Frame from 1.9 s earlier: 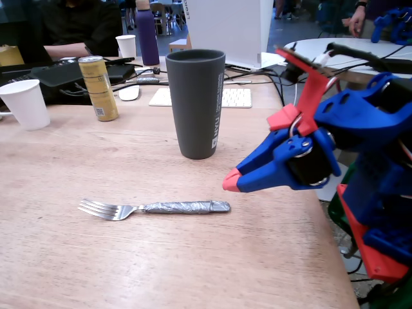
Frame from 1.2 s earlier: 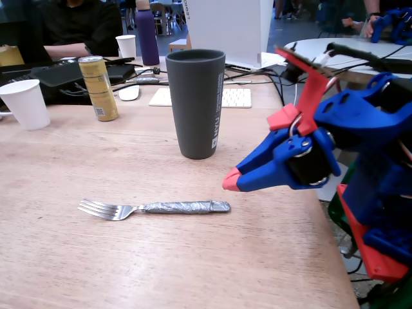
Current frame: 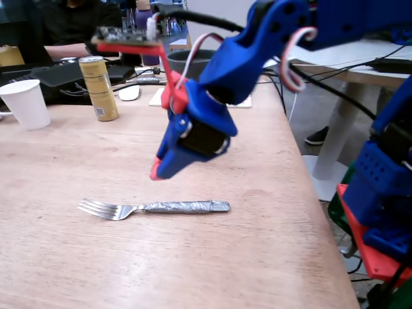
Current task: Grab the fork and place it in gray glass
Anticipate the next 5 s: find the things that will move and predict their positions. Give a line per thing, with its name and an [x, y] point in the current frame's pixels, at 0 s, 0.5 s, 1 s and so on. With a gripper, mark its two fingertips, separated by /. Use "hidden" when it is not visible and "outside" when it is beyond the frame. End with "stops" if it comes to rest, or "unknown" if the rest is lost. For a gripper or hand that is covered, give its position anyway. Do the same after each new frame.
fork with taped handle: [154, 209] [154, 209] [154, 209] [154, 209] [154, 206] [154, 205] [142, 85] [201, 3] [194, 3] [197, 3] hidden
gripper: [156, 185]/[156, 185] [169, 180]/[169, 180] [175, 198]/[174, 177] [166, 200]/[169, 181] [179, 210]/[180, 191] [179, 209]/[179, 203] [190, 108]/[190, 103] outside outside outside outside

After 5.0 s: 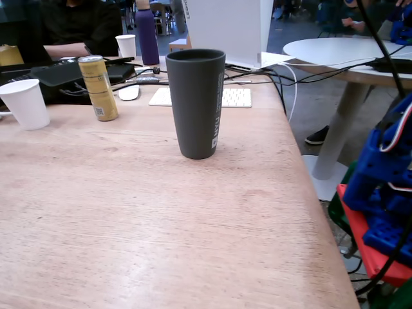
fork with taped handle: hidden [182, 4] [182, 5] [183, 9] [182, 37] [179, 74] [178, 89] stops
gripper: outside outside outside [176, 16]/[181, 16] [179, 40]/[191, 39] outside [196, 84]/[205, 76] [210, 133]/[210, 132] [227, 166]/[227, 166] stops

